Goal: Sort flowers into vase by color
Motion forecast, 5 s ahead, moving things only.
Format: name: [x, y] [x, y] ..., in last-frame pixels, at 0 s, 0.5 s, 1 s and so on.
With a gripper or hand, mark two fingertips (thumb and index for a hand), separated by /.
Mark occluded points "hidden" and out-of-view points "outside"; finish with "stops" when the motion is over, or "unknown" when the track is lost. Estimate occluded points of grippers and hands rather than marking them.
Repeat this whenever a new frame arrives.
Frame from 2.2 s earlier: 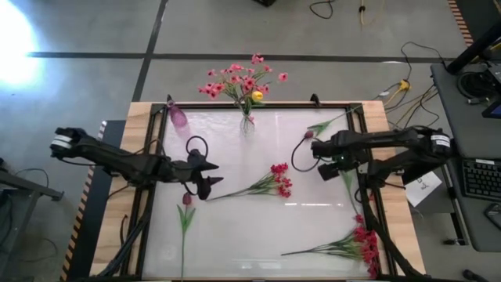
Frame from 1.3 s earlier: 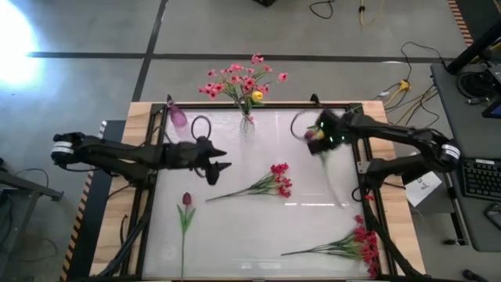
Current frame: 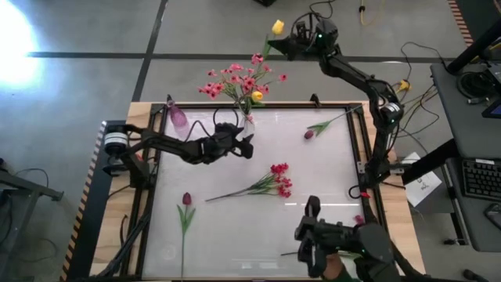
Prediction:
yellow tulip: [267, 52] [260, 59] [258, 63] [255, 69] [254, 71] [254, 74] [252, 86] [255, 90] [259, 92] [263, 94] [264, 94]
clear glass vase: [247, 125] [243, 126] [240, 127] [236, 128] [238, 128] [240, 128] [240, 128] [244, 128] [249, 128] [253, 128] [254, 128]
pink flower bunch: [242, 86] [242, 87] [240, 91] [237, 90] [237, 93] [237, 96] [237, 96] [240, 95] [243, 93] [246, 92] [247, 92]
yellow tulip: [253, 103] [250, 106] [248, 109] [243, 108] [248, 106] [253, 104] [253, 104] [254, 106] [254, 109] stops
human hand: [325, 258]/[333, 251] [319, 269]/[327, 262] [317, 273]/[326, 266] [310, 279]/[323, 274] outside outside outside outside outside outside outside
robot's left gripper: [244, 128]/[252, 134] [239, 119]/[248, 124] [237, 117]/[246, 122] [238, 115]/[246, 121] [230, 122]/[238, 129] [241, 122]/[246, 127] [242, 121]/[247, 126] [243, 121]/[247, 124] [234, 121]/[240, 128] [229, 139]/[234, 148] [234, 174]/[237, 183]
robot's right gripper: [268, 43]/[268, 43] [260, 53]/[260, 53] [260, 59]/[260, 59] [256, 66]/[256, 66] [255, 65]/[255, 65] [253, 71]/[253, 71] [250, 84]/[250, 84] [250, 96]/[250, 96] [255, 92]/[256, 84] [263, 94]/[266, 83] [276, 86]/[282, 72]

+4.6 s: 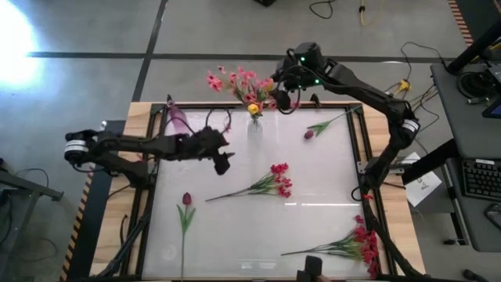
red flower bunch: [265, 184] [265, 184] [266, 182] [259, 176] [248, 169] [210, 128] [154, 64] [159, 56] [162, 50] [162, 52] [167, 65]
robot's left gripper: [229, 145]/[234, 154] [236, 180]/[239, 189] [252, 184]/[255, 193] [259, 188]/[260, 192] [250, 180]/[250, 180] [205, 131]/[205, 131] [162, 77]/[162, 77] [166, 64]/[166, 64] [167, 62]/[167, 62] [167, 65]/[167, 65] [173, 79]/[174, 80]
robot's right gripper: [263, 94]/[266, 82] [280, 84]/[287, 70] [307, 102]/[316, 89] [323, 120]/[331, 108] [325, 119]/[330, 107] [307, 106]/[313, 94] [283, 104]/[290, 93] [279, 117]/[285, 106] [283, 119]/[290, 108] [285, 118]/[292, 107] [287, 120]/[294, 108]

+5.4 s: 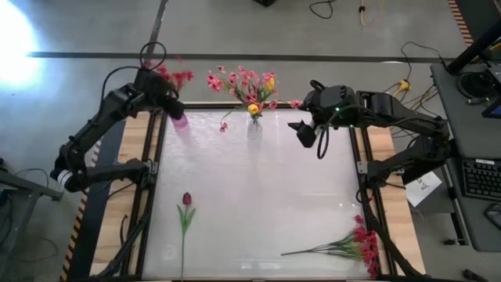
red flower bunch: [169, 81] [160, 81] [156, 79] [156, 77] stops
red flower bunch: [350, 248] [350, 248] [350, 248] [350, 248] [349, 246] [340, 233] [309, 209] [308, 208] [306, 206] [294, 196] [274, 173]
robot's left gripper: [169, 101]/[176, 104] [152, 120]/[159, 125] [169, 140]/[168, 144] [185, 153]/[182, 158] [198, 175]/[195, 179] [199, 172]/[197, 176] [202, 168]/[200, 172] [204, 167]/[203, 172] [224, 179]/[221, 188] [228, 189]/[226, 197] [236, 197]/[235, 206]
robot's right gripper: [289, 124]/[298, 109] [297, 140]/[304, 124] [302, 177]/[311, 164] [314, 233]/[331, 233] [337, 257]/[351, 247] [347, 234]/[346, 227] [311, 213]/[309, 211] [308, 222]/[314, 211] [297, 221]/[308, 221] [290, 207]/[296, 208] [273, 188]/[273, 188]

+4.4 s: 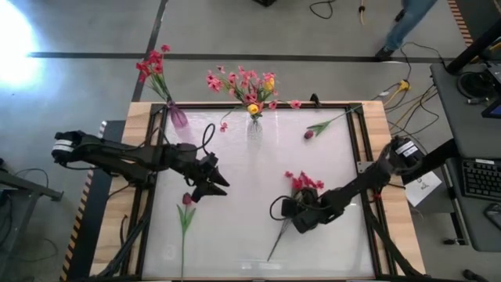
red flower bunch: [297, 201] [278, 177] [258, 154] [258, 138] [257, 142] [231, 129] [205, 117] [173, 95] [150, 69] stops
robot's left gripper: [229, 187]/[226, 195] [233, 197]/[232, 205] [239, 189]/[238, 199] [268, 167]/[270, 182] [270, 159]/[275, 174] [277, 156]/[279, 168] [264, 154]/[264, 154] [188, 105]/[188, 105] [159, 80]/[159, 80] [159, 84]/[159, 84] [155, 84]/[156, 84]
robot's right gripper: [290, 210]/[299, 212] [280, 191]/[280, 191] [265, 170]/[265, 170] [268, 157]/[268, 157] [275, 156]/[275, 156] [271, 159]/[271, 159] [276, 159]/[279, 148] [285, 149]/[291, 133] [292, 127]/[303, 115] [292, 128]/[303, 116] [293, 134]/[303, 123]

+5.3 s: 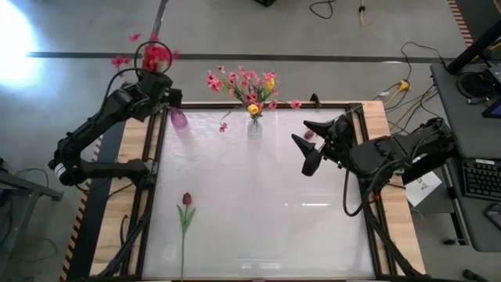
red flower bunch: [150, 68] [146, 62] [149, 70] [154, 78] [160, 72] [161, 71] [161, 74] [164, 76] [165, 76] [158, 76] [152, 76]
robot's left gripper: [157, 89]/[157, 89] [159, 78]/[159, 78] [163, 87]/[163, 87] [173, 100]/[176, 99] [167, 91]/[179, 91] [162, 91]/[177, 93] [159, 98]/[173, 99] [171, 101]/[177, 102] [175, 90]/[182, 93] [163, 84]/[176, 86] [169, 93]/[182, 95]
robot's right gripper: [293, 134]/[303, 122] [292, 138]/[302, 126] [292, 138]/[301, 126] [291, 141]/[301, 129] [290, 144]/[299, 132] [290, 144]/[299, 132] [291, 147]/[301, 135] [291, 148]/[300, 136] stops

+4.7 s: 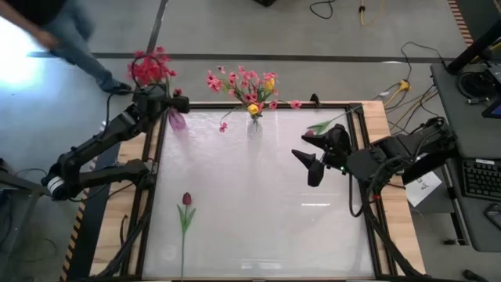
dark red tulip: [186, 223] [186, 223] [186, 223] [186, 223] [186, 223] [186, 223] [186, 223] [186, 223] [186, 223] [188, 215] [192, 163]
robot's left gripper: [167, 90]/[179, 92] [163, 86]/[178, 89] [164, 77]/[179, 84] [175, 93]/[189, 99] [182, 97]/[189, 101] [190, 104]/[190, 104] [203, 124]/[203, 124] [199, 175]/[201, 179] [184, 210]/[193, 213] [188, 204]/[192, 204] [199, 146]/[199, 146]
robot's right gripper: [293, 150]/[301, 137] [292, 155]/[300, 142] [292, 159]/[299, 145] [292, 159]/[299, 145] [288, 165]/[294, 148] [286, 161]/[291, 149] [286, 156]/[291, 145] [288, 155]/[293, 144] [301, 168]/[303, 156] [308, 185]/[308, 171] [314, 169]/[315, 156]

